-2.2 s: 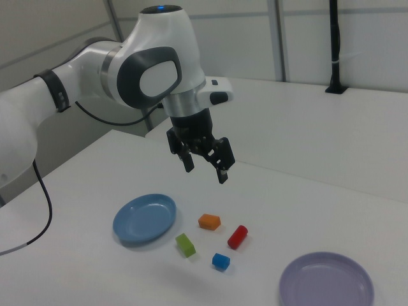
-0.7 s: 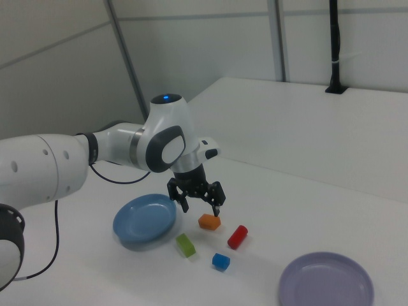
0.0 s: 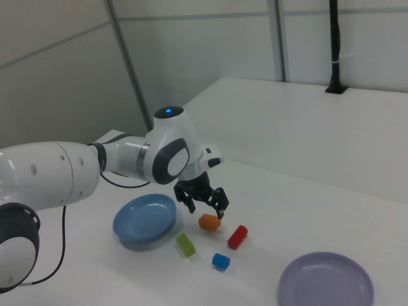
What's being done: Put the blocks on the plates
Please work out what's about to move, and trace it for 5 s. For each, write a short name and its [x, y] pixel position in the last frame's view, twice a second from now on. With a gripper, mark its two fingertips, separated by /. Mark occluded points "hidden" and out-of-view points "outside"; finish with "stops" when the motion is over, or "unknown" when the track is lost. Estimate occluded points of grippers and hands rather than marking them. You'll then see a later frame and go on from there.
orange block: [209, 222] [208, 222] [207, 222] [189, 219] [167, 215] [150, 212] stops
gripper: [220, 217]/[194, 212] [218, 223]/[192, 217] [217, 226]/[199, 221] [210, 217]/[196, 213] [155, 213]/[141, 212] [159, 214]/[145, 213] [176, 207]/[159, 200] [214, 228]/[187, 227] [208, 224]/[177, 230] [190, 238]/[161, 251] [194, 240]/[174, 250]

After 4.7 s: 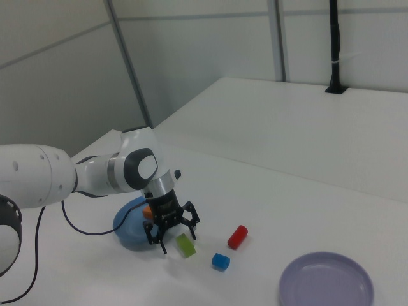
green block: [186, 245] [177, 237] [168, 229] [158, 223] [145, 221] [132, 219] stops
red cylinder block: [238, 237] [238, 237] [238, 237] [238, 237] [238, 237] [238, 237] [238, 237] [239, 238] [242, 240] [245, 242] [276, 242]
gripper: [193, 239]/[166, 252] [191, 243]/[177, 249] [191, 233]/[181, 237] [158, 218]/[149, 217] [130, 219]/[123, 217] [141, 217]/[127, 213] [197, 204]/[177, 194] [250, 227]/[226, 216] [249, 247]/[229, 237] [251, 249]/[242, 245] [278, 238]/[267, 233]

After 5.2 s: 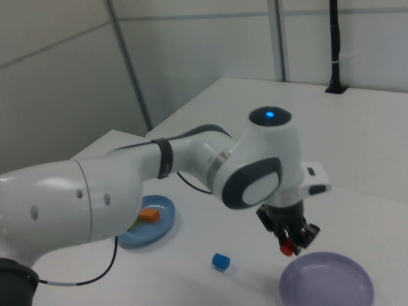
red cylinder block: [289, 242] [302, 260] [316, 277] [311, 277] [307, 276] stops
blue block: [221, 261] [221, 261] [221, 261] [221, 261] [221, 261] [221, 261] [221, 261] [226, 259] [237, 257] [293, 272] [332, 272]
gripper: [296, 249]/[283, 243] [318, 278]/[305, 271] [327, 281]/[305, 269] [313, 272]/[276, 257] [250, 249]/[215, 247] [238, 254]/[205, 260] [235, 258]/[206, 252] [231, 266]/[214, 261] [242, 262]/[230, 257] [303, 280]/[289, 272] [347, 278]/[333, 269]

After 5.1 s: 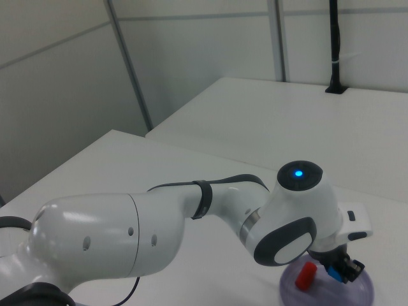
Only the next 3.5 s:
blue block: [337, 272] [343, 277] [347, 281] stops
gripper: [347, 279]/[332, 271] [348, 277]/[318, 258] [259, 221]/[236, 204] [208, 210]/[187, 203] [187, 182]/[163, 171] [185, 180]/[161, 169] [187, 181]/[163, 169] [191, 184]/[167, 171]

